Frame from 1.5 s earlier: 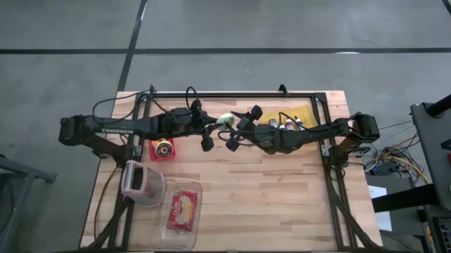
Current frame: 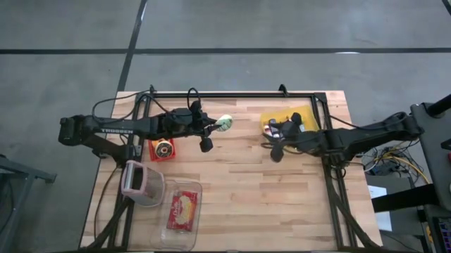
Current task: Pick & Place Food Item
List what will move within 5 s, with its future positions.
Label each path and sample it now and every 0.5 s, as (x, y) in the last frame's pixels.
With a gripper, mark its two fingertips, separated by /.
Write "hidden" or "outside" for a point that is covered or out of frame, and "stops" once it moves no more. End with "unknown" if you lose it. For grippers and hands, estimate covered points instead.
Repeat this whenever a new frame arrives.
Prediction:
robot's left gripper: (221, 122)/(221, 125) (203, 116)/(204, 119) (171, 120)/(173, 121) (157, 124)/(159, 125) (155, 128)/(157, 129) (156, 130)/(159, 131) stops

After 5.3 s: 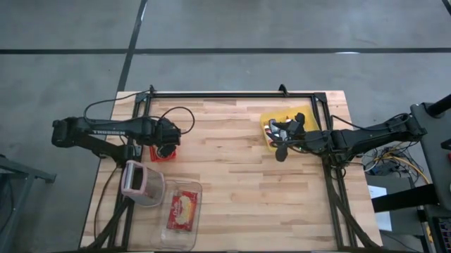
robot's left gripper: (158, 132)/(160, 135) (157, 130)/(163, 136) (157, 132)/(163, 138) (158, 132)/(164, 138) (178, 118)/(184, 124) (211, 107)/(215, 116) (231, 115)/(233, 124) (245, 122)/(245, 127) (245, 133)/(245, 134) (214, 136)/(214, 136) (186, 132)/(186, 134)

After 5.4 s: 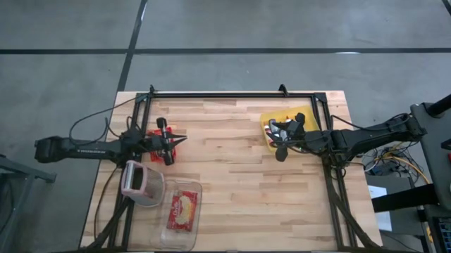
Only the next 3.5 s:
robot's right gripper: (266, 133)/(272, 124) (269, 137)/(273, 128) (281, 143)/(283, 133) (288, 143)/(290, 133) stops

